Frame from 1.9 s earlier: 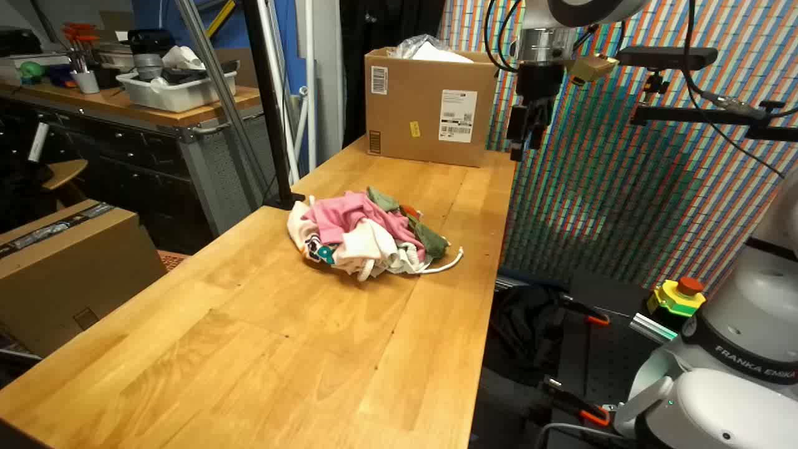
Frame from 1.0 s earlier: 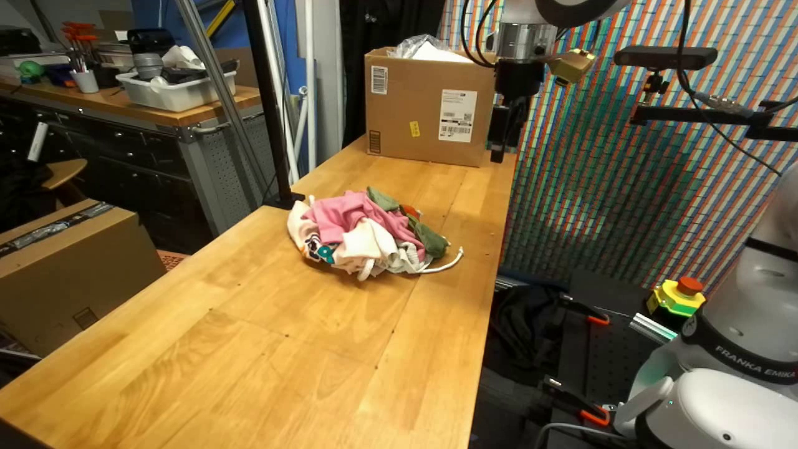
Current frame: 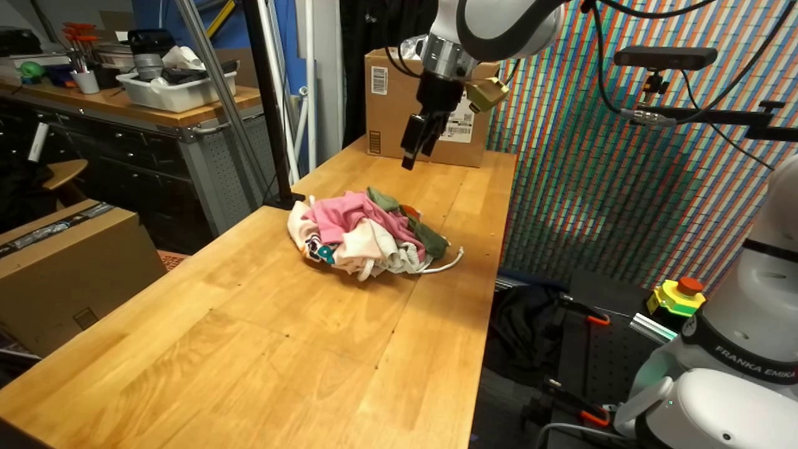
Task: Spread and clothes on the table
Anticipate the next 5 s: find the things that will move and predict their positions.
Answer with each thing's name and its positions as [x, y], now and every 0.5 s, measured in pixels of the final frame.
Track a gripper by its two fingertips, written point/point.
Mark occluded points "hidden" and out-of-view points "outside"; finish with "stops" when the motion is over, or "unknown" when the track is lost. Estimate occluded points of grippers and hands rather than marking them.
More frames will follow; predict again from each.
pink cloth: [359, 218] [359, 218] [359, 218] [359, 220] [358, 221] [358, 222] [358, 223] [358, 222] [362, 219] [379, 189] [411, 156]
red plush vegetable with green leaves: [408, 222] [408, 222] [408, 222] [408, 223] [409, 224] [409, 224] [410, 226] [411, 226] [414, 222] [422, 192] [436, 154]
off-white towel: [394, 247] [394, 247] [394, 247] [394, 247] [395, 248] [395, 248] [398, 249] [399, 249] [401, 247] [407, 225] [412, 208]
thin white cord: [413, 258] [413, 258] [413, 258] [413, 258] [414, 258] [414, 258] [415, 258] [416, 258] [419, 257] [421, 244] [416, 238]
gripper: [425, 154]/[408, 167] [400, 169]/[378, 181] [390, 183]/[366, 196] [388, 186]/[363, 197] [394, 190]/[366, 199] [397, 200]/[368, 208] [393, 209]/[369, 215] [385, 212]/[378, 214] [387, 208]/[384, 209] [403, 169]/[400, 170] [423, 122]/[420, 123]

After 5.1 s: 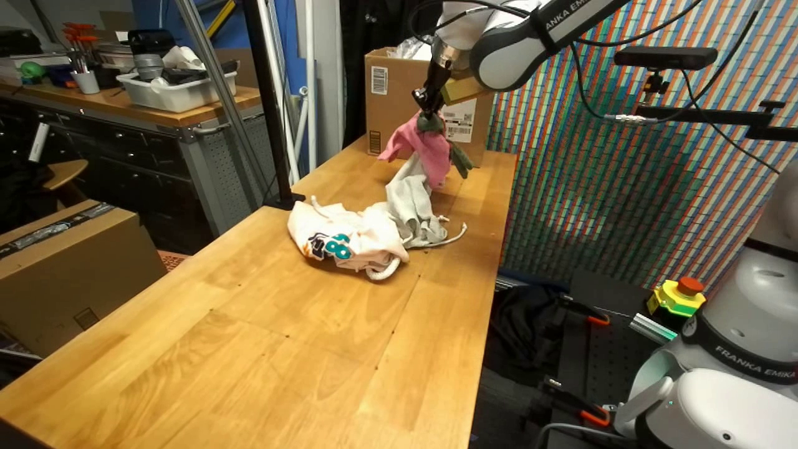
pink cloth: [420, 147] [446, 138] [448, 151] [443, 158] stops
red plush vegetable with green leaves: [440, 143] [464, 138] [470, 155] [470, 166] stops
off-white towel: [413, 205] [427, 197] [431, 199] [430, 204] [429, 206] [429, 206] [429, 206] [429, 207] [429, 206] [427, 203] [422, 196]
gripper: [430, 115]/[427, 116] [456, 105]/[453, 105] [469, 115]/[459, 118] [468, 112]/[441, 120] [444, 131]/[414, 142] [437, 170]/[409, 185] [446, 192]/[423, 209] [445, 194]/[429, 213] [436, 199]/[426, 218] [432, 206]/[428, 215] [427, 201]/[426, 203]

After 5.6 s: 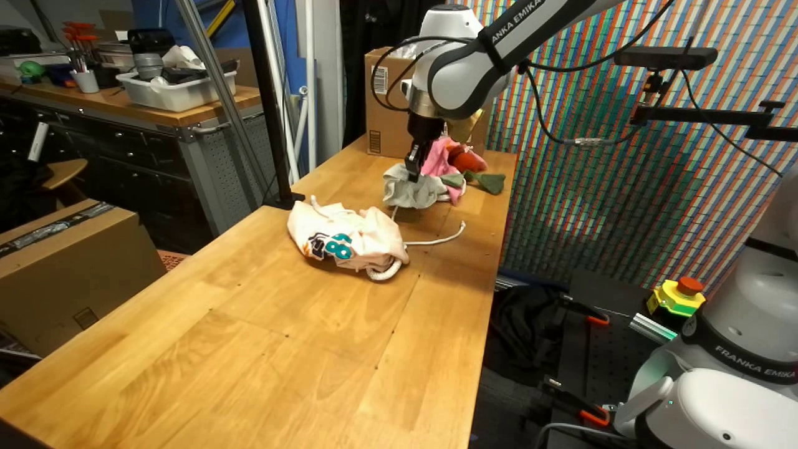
pink cloth: [440, 162] [434, 169] [423, 179] stops
off-white towel: [416, 187] [383, 176] [345, 169] [316, 180] [262, 188] [209, 236] [162, 288] [135, 328] [147, 345] stops
thin white cord: [407, 232] [401, 229] [395, 230] [390, 231] [387, 233] [384, 241] stops
gripper: [414, 178]/[413, 180] [393, 150]/[392, 152] [362, 139]/[361, 141] [331, 145]/[329, 147] [271, 144]/[269, 147] [203, 182]/[200, 186] [142, 247]/[139, 253] [98, 269]/[93, 275] [144, 233]/[121, 266] [233, 181]/[203, 224] [290, 168]/[264, 200]

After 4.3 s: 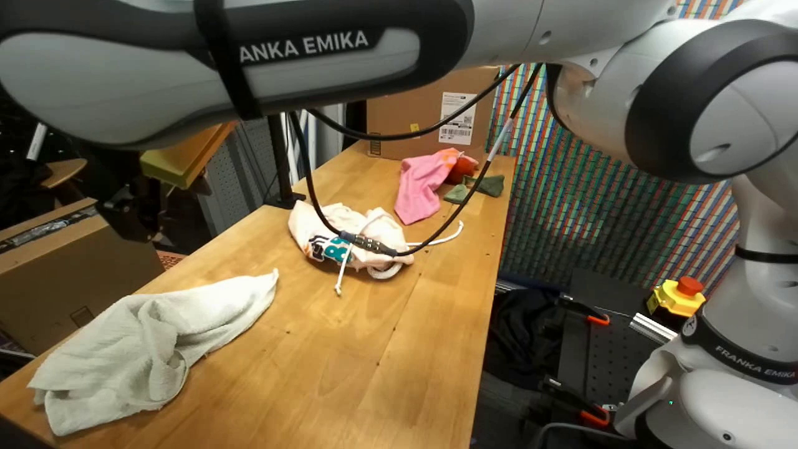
peach printed shirt: [350, 237] [350, 237] [350, 237] [350, 237] [350, 239] [351, 239] [351, 236] [350, 218] [348, 155] [360, 101] [369, 75]
thin white cord: [384, 242] [384, 242] [384, 242] [384, 242] [384, 242] [385, 243] [387, 242] [389, 230] [379, 227] [377, 209] [379, 200]
gripper: [202, 193]/[172, 238] [277, 170]/[249, 205] [309, 176]/[287, 205] [340, 200]/[326, 226] [351, 222]/[338, 246] [353, 233]/[344, 249] [352, 230]/[351, 233] [346, 193]/[345, 194] [347, 111]/[345, 112] [360, 46]/[358, 46] [359, 5]/[356, 5]

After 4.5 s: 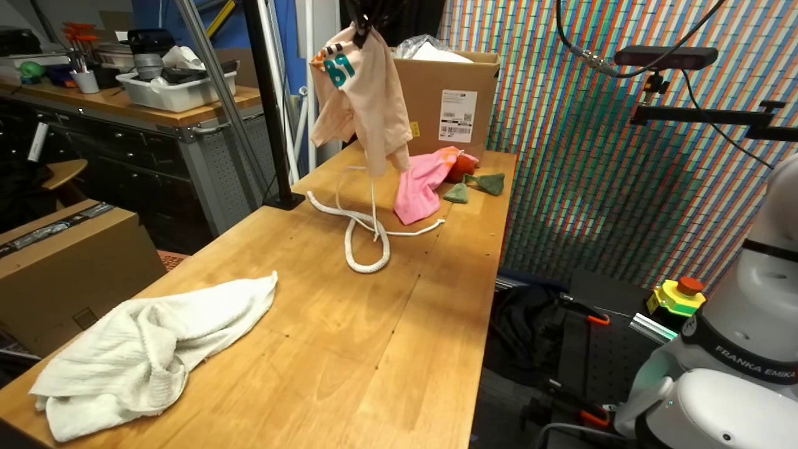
peach printed shirt: [360, 97] [369, 73] [378, 49] [392, 31] [418, 27] [372, 98] [325, 168] [340, 240] [363, 295] [373, 343] [355, 359]
thin white cord: [377, 208] [379, 199] [382, 191] [388, 183] [400, 178] [385, 202] [370, 226] [368, 244] [365, 254] [363, 262] [362, 267]
gripper: [361, 43]/[358, 44] [359, 3]/[356, 3] outside outside outside outside [314, 94]/[311, 95] [338, 190]/[337, 192] [390, 245]/[391, 247] [353, 290]/[353, 293] [328, 306]/[326, 309]

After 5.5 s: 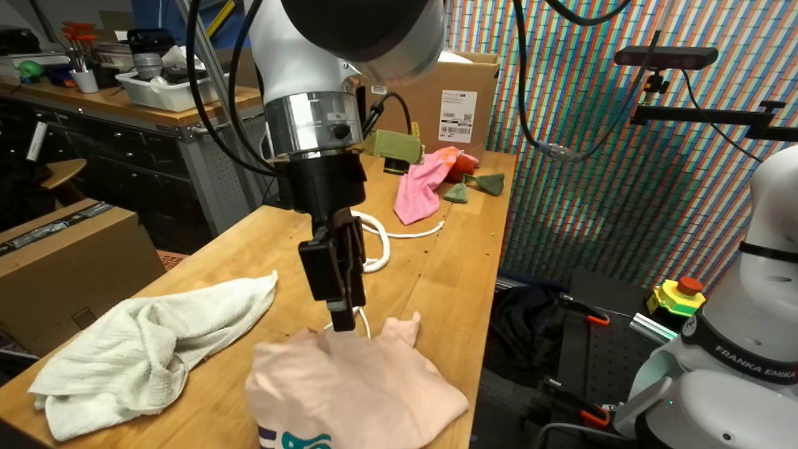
gripper: [358, 304]/[348, 326] [364, 246]/[354, 280] [357, 211]/[344, 241] [370, 214]/[352, 237] [377, 226]/[357, 247] [384, 222]/[364, 242] [387, 215]/[366, 233] [387, 212]/[365, 230] [383, 211]/[362, 228] [390, 205]/[368, 220] [392, 209]/[371, 224]

